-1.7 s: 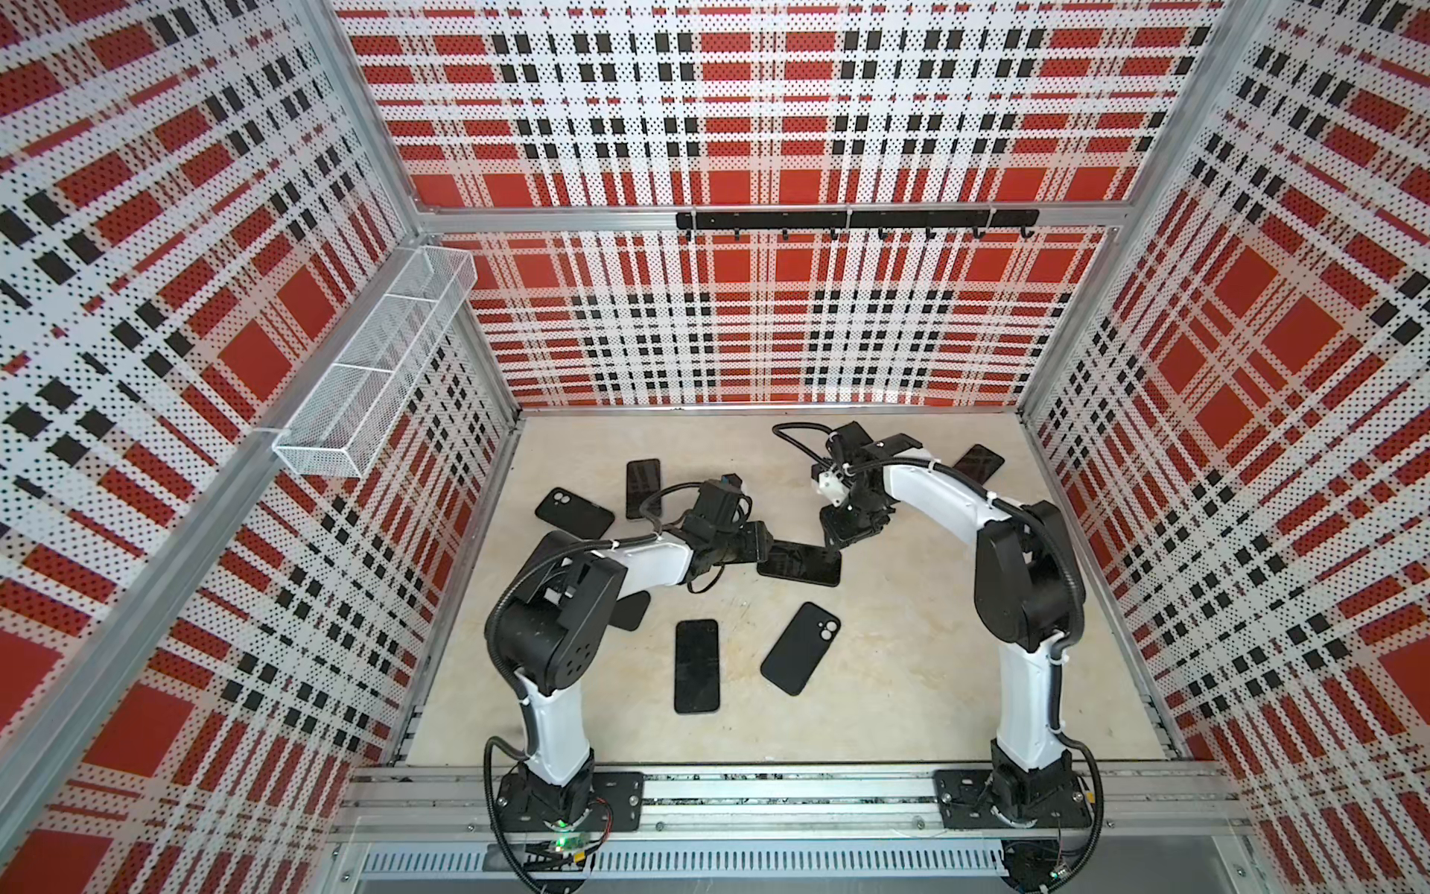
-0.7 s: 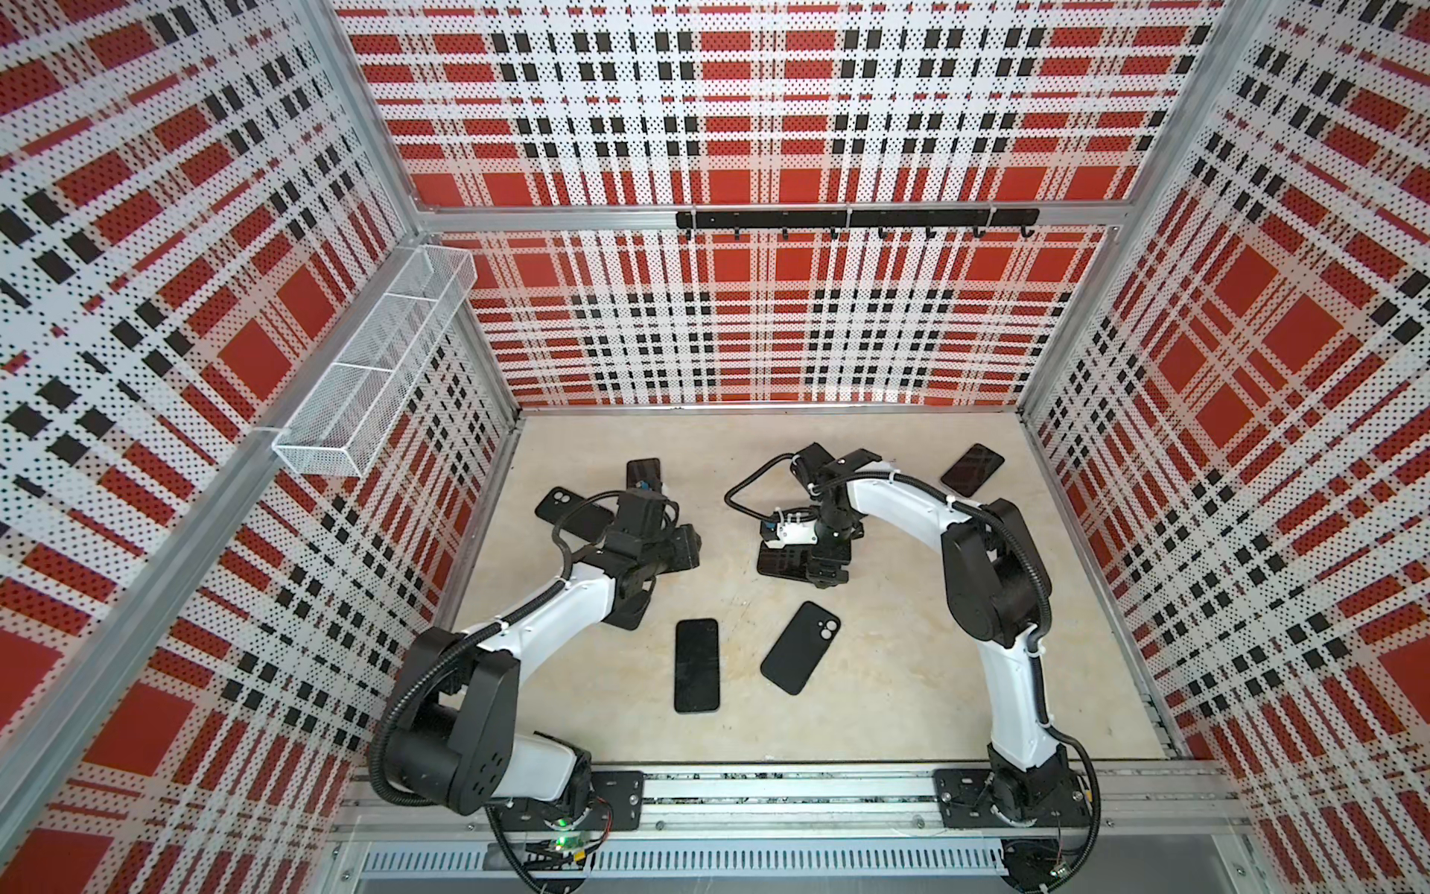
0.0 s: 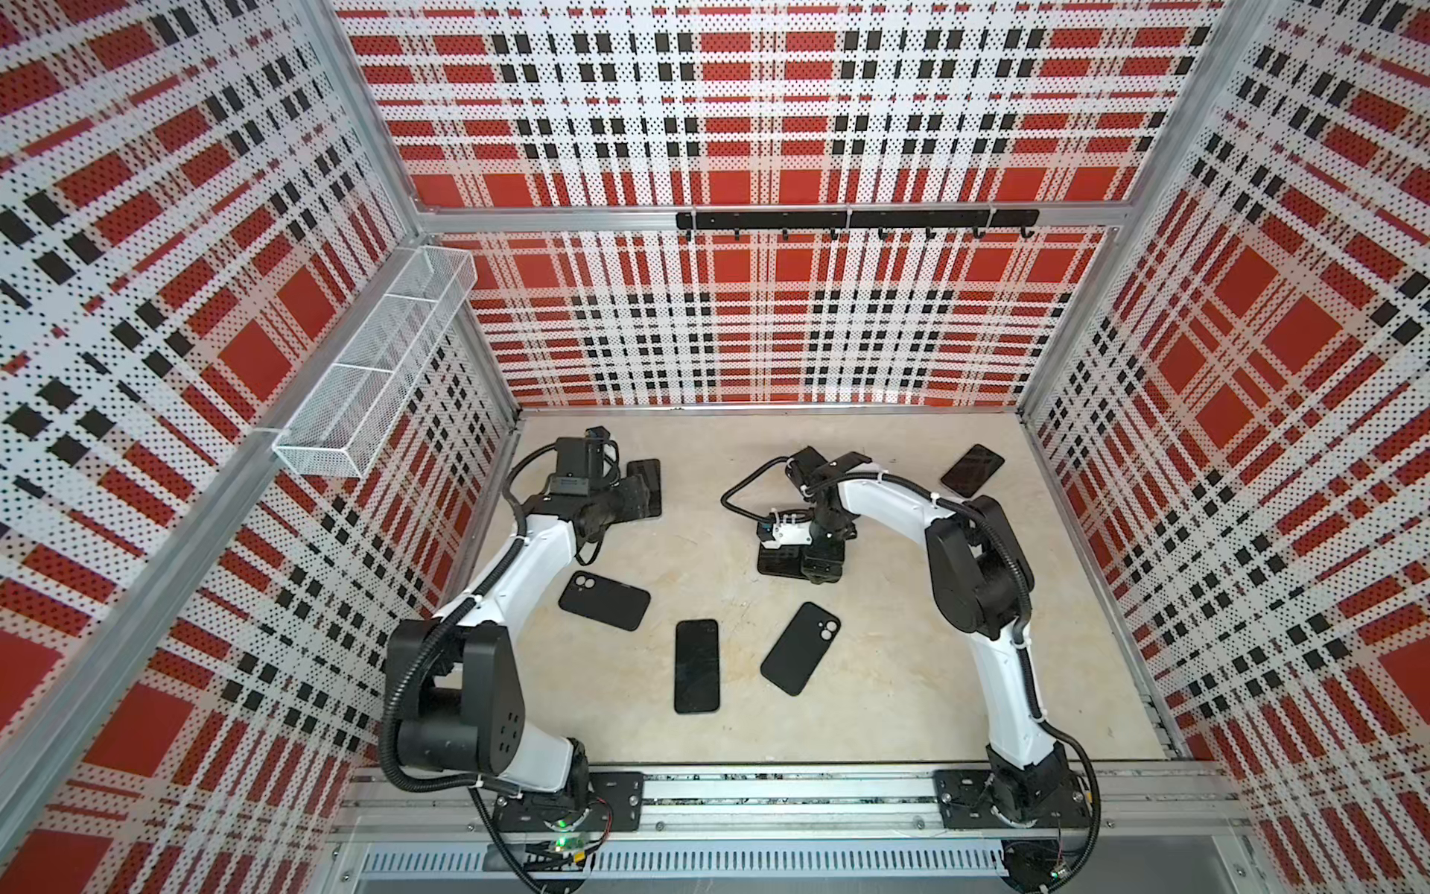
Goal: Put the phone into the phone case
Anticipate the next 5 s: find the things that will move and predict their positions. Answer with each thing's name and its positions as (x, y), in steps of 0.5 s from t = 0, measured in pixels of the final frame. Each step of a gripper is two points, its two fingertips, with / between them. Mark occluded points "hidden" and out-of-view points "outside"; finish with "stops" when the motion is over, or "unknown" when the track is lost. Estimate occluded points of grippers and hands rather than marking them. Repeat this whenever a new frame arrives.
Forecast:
black phone in case: (798, 561) (807, 511) (827, 471) (854, 461) stops
robot's left gripper: (615, 499)/(646, 494) (606, 503)/(636, 496) (629, 507)/(660, 503) (641, 513)/(672, 510) (645, 514)/(676, 513) (696, 526)/(725, 537) (764, 573)/(788, 592) (785, 609)/(801, 623) (789, 605)/(790, 606) (789, 576)/(813, 591) (810, 573)/(823, 599)
robot's right gripper: (816, 582)/(817, 546) (810, 555)/(824, 521) (824, 475)/(859, 463) (841, 474)/(877, 473) (833, 482)/(879, 480) (867, 496)/(920, 496) (857, 586)/(902, 585) (870, 577)/(914, 576) (881, 568)/(924, 567) (887, 560)/(931, 560) (905, 559)/(949, 560)

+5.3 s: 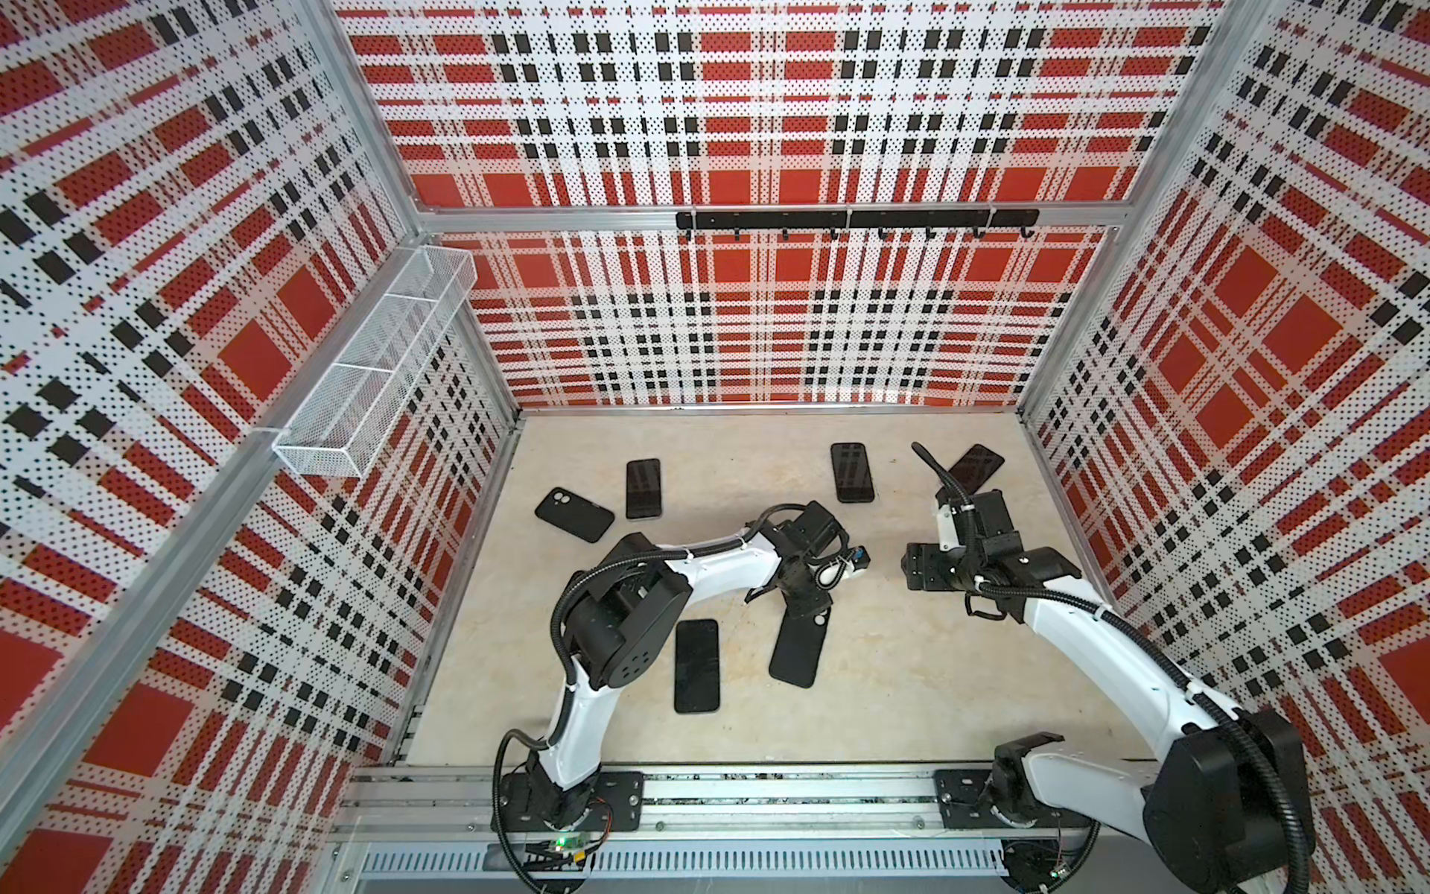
black phone case: (800, 641) (817, 641) (802, 579) (793, 549) stops
black smartphone: (697, 666) (697, 666) (697, 666) (697, 666) (697, 666) (697, 666) (697, 666) (697, 666) (695, 666) (708, 655) (706, 581)
robot's left gripper: (811, 589)/(820, 611) (812, 596)/(813, 598) (763, 548)/(764, 549) (748, 539)/(749, 538) (740, 546)/(756, 546) (707, 546)/(759, 547) (666, 629)/(722, 633) (669, 665)/(725, 665) (671, 665)/(718, 666) (685, 650)/(727, 649) (688, 583)/(719, 561)
robot's right gripper: (905, 563)/(950, 563) (906, 563)/(951, 563) (901, 562)/(945, 562) (898, 560)/(942, 560) (896, 561)/(951, 561) (898, 549)/(953, 553) (895, 547)/(950, 553) (893, 543)/(948, 549) (893, 543)/(948, 549) (846, 560)/(892, 553) (765, 599)/(793, 577)

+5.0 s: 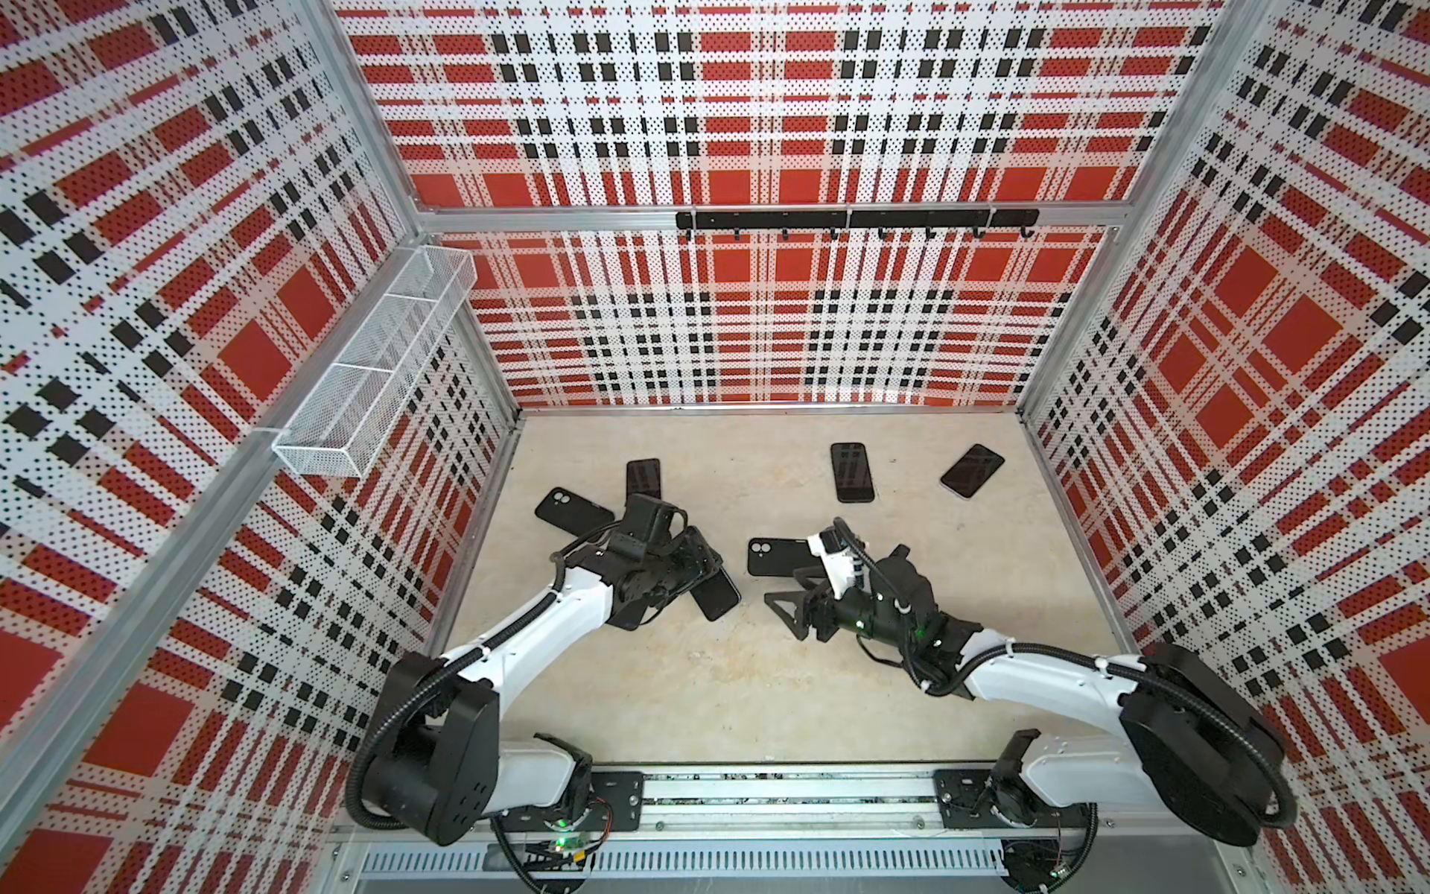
black smartphone: (706, 581) (715, 561) (716, 557) (722, 547) (762, 512) (842, 490) (842, 525) (825, 543) (813, 548) (804, 549) (793, 554)
robot's left gripper: (688, 583)/(719, 561) (697, 573)/(717, 541) (704, 562)/(719, 529) (701, 567)/(723, 526) (685, 500)/(721, 474) (721, 468)/(752, 465) (743, 516)/(769, 518) (733, 541)/(758, 544) (738, 553)/(756, 553) stops
robot's right gripper: (765, 599)/(793, 577) (733, 590)/(751, 579) (722, 573)/(731, 569) (727, 573)/(730, 571) (774, 525)/(778, 525) (858, 497)/(863, 498) (862, 529)/(865, 531) (842, 543)/(844, 545) (831, 548)/(833, 550) (821, 549)/(823, 551) (809, 552)/(813, 556)

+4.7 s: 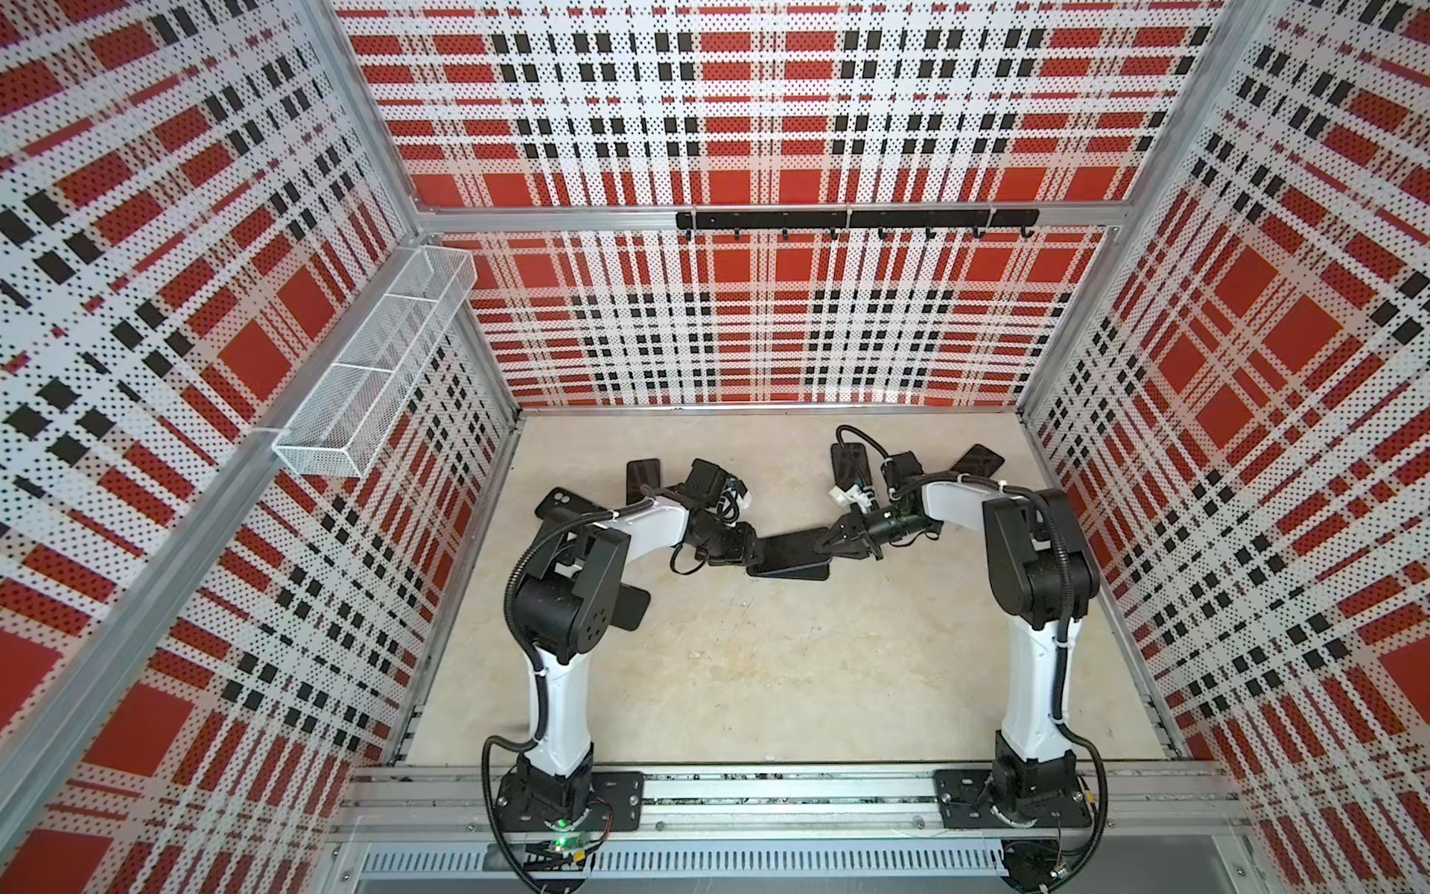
robot's right gripper: (815, 550)/(817, 553) (806, 561)/(815, 568) (818, 553)/(835, 558) (834, 557)/(846, 559) (830, 559)/(839, 560) (830, 565)/(835, 565) (829, 569)/(833, 569) stops

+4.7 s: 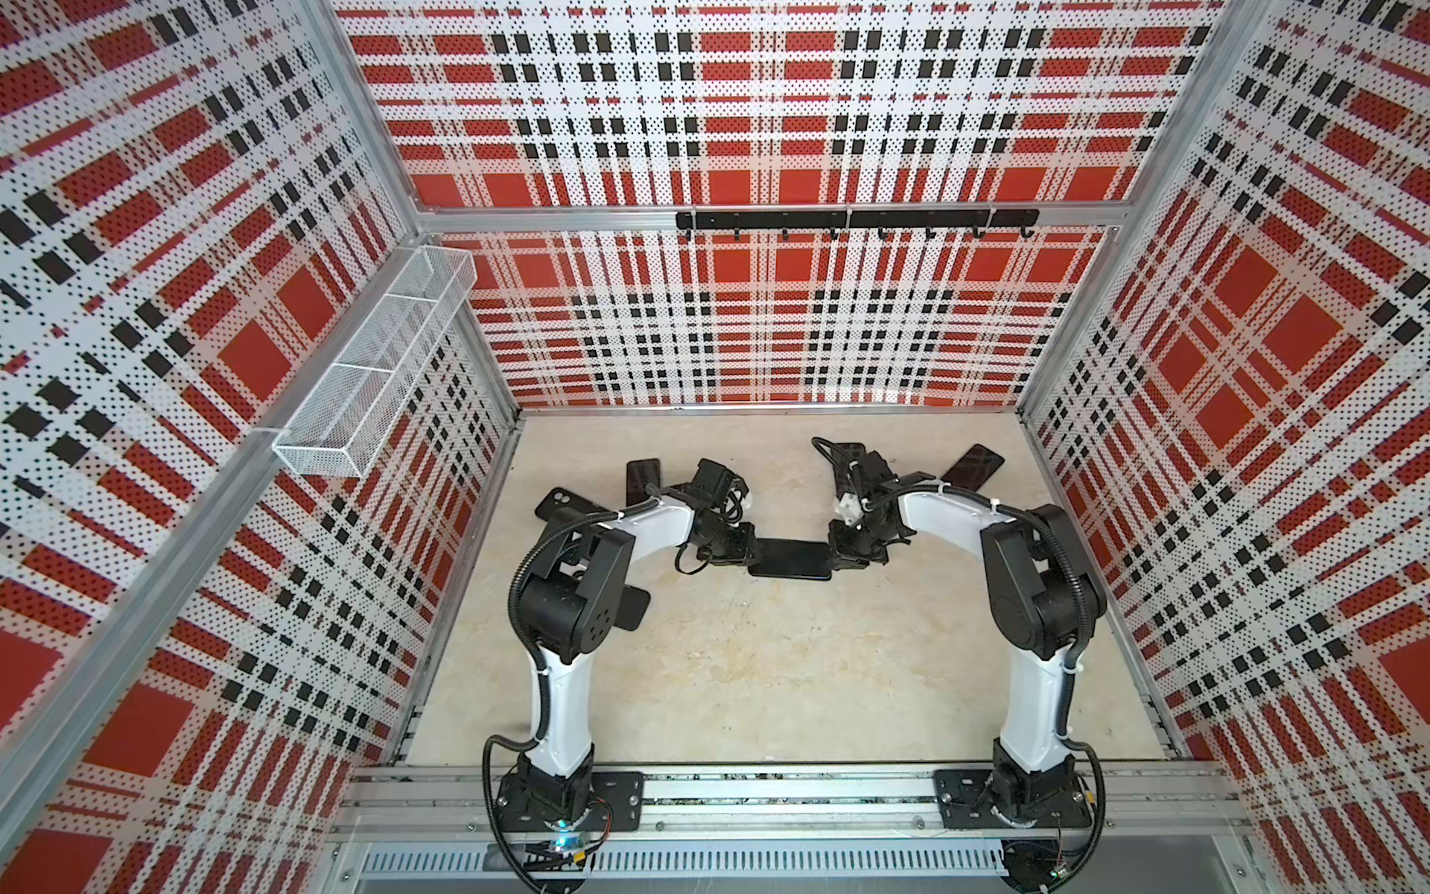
black phone case: (789, 561) (789, 561) (789, 561) (789, 561) (783, 559) (782, 559) (791, 566) (795, 568) (803, 566) (811, 564) (822, 561)
black smartphone: (789, 557) (789, 557) (789, 557) (789, 557) (783, 557) (782, 557) (791, 564) (795, 567) (803, 566) (811, 564) (822, 561)
robot's left gripper: (750, 560)/(762, 560) (749, 560)/(761, 560) (749, 560)/(761, 560) (749, 560)/(761, 560) (743, 557)/(755, 557) (743, 556)/(755, 556) (753, 559)/(764, 558) (756, 561)/(767, 561) (758, 561)/(768, 561) (761, 561)/(771, 560) (778, 574)/(787, 574)
robot's right gripper: (828, 577)/(831, 578) (824, 575)/(831, 576) (824, 569)/(830, 570) (825, 577)/(830, 577) (818, 581)/(821, 582) (816, 581)/(822, 582) (823, 590)/(833, 592) (829, 593)/(835, 595) (830, 593)/(834, 595) (824, 608)/(827, 609) (838, 585)/(843, 585)

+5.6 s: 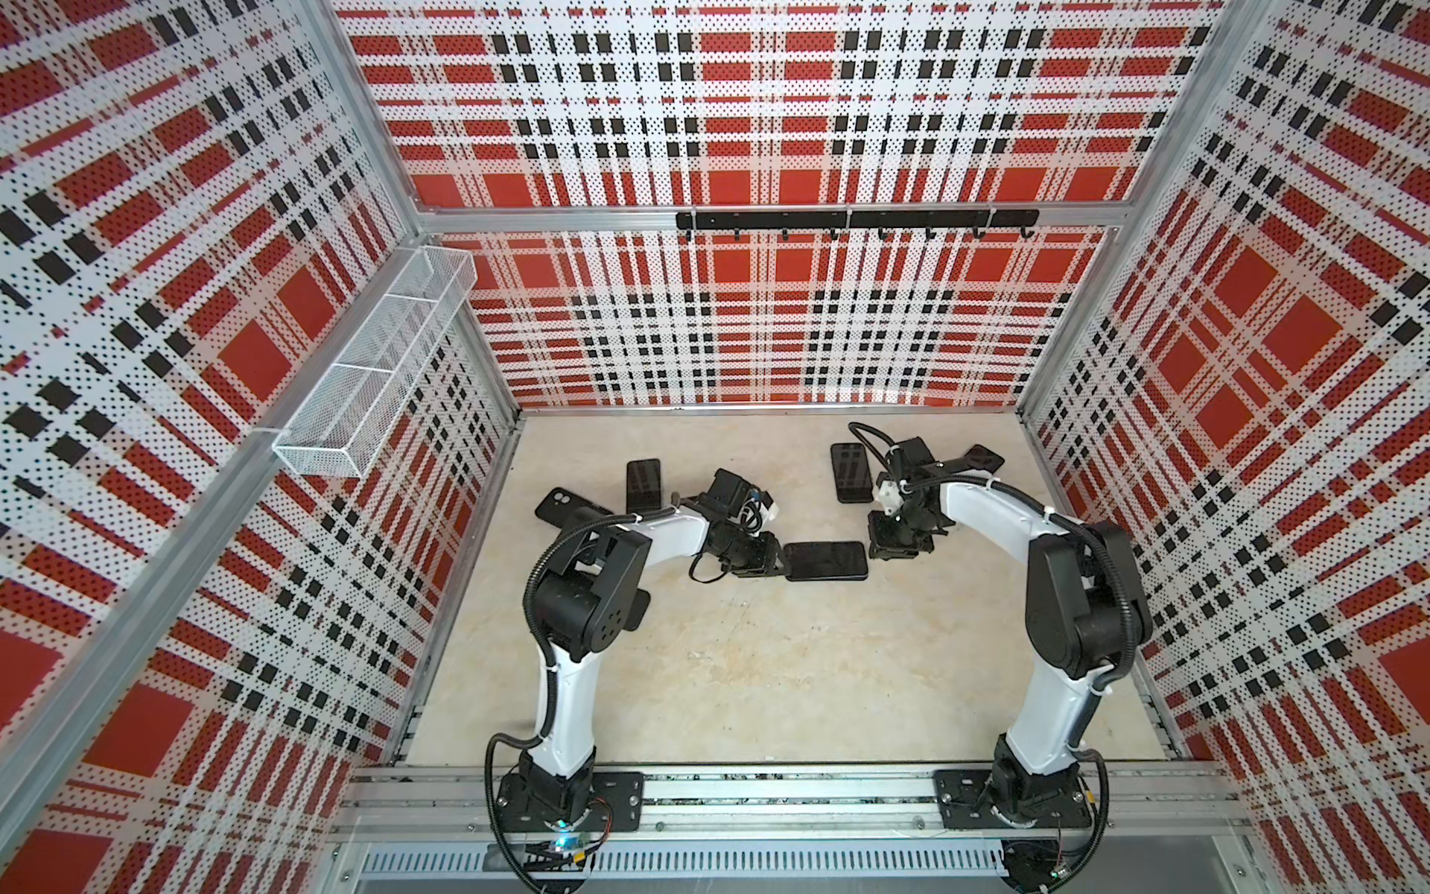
robot's right gripper: (871, 554)/(882, 555) (864, 569)/(870, 569) (863, 577)/(867, 577) (857, 578)/(862, 579) (857, 567)/(864, 568) (862, 518)/(871, 517) (855, 545)/(862, 543) (854, 547)/(858, 546) (851, 556)/(856, 555) (844, 548)/(857, 547) (845, 560)/(860, 559)

